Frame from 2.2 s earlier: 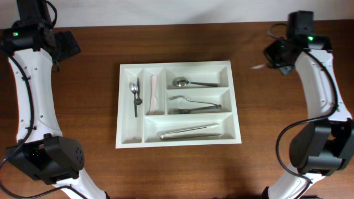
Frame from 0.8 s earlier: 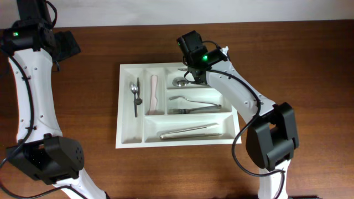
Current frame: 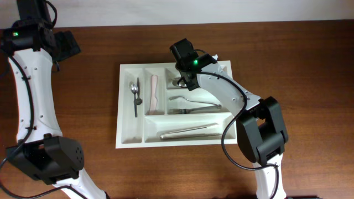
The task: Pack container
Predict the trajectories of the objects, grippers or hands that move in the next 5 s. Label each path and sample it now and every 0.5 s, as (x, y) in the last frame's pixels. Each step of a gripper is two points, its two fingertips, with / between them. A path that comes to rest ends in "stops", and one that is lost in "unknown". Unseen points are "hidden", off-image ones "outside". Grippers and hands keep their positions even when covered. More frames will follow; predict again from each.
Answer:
robot's right gripper: (190, 76)/(190, 76) (190, 77)/(190, 77) (190, 76)/(190, 78) (189, 72)/(190, 74) (232, 45)/(249, 61) (267, 59)/(294, 71) (268, 60)/(296, 71) (269, 65)/(296, 75) (282, 85)/(310, 102) (267, 114)/(295, 124) (255, 128)/(284, 132)

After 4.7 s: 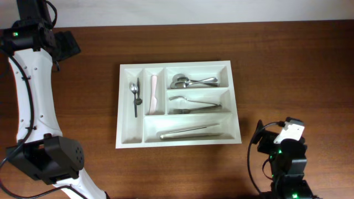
robot's left gripper: (41, 62)/(70, 49) (41, 62)/(70, 49) (41, 62)/(70, 49) (41, 62)/(70, 49) (41, 62)/(70, 49) (41, 62)/(70, 49) (41, 62)/(70, 49) (41, 61)/(70, 48) (35, 30)/(67, 12) (56, 95)/(85, 80) (81, 118)/(113, 115)
robot's right gripper: (260, 122)/(288, 129) (253, 132)/(281, 134) (251, 136)/(279, 136) (249, 138)/(278, 137) (247, 145)/(274, 143) stops

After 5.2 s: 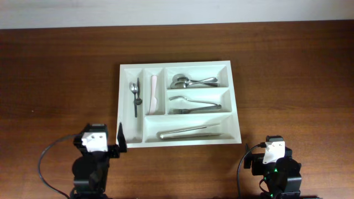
robot's left gripper: (90, 125)/(120, 125) (94, 132)/(123, 133) (92, 131)/(122, 133) (91, 137)/(121, 138) (94, 148)/(123, 150) stops

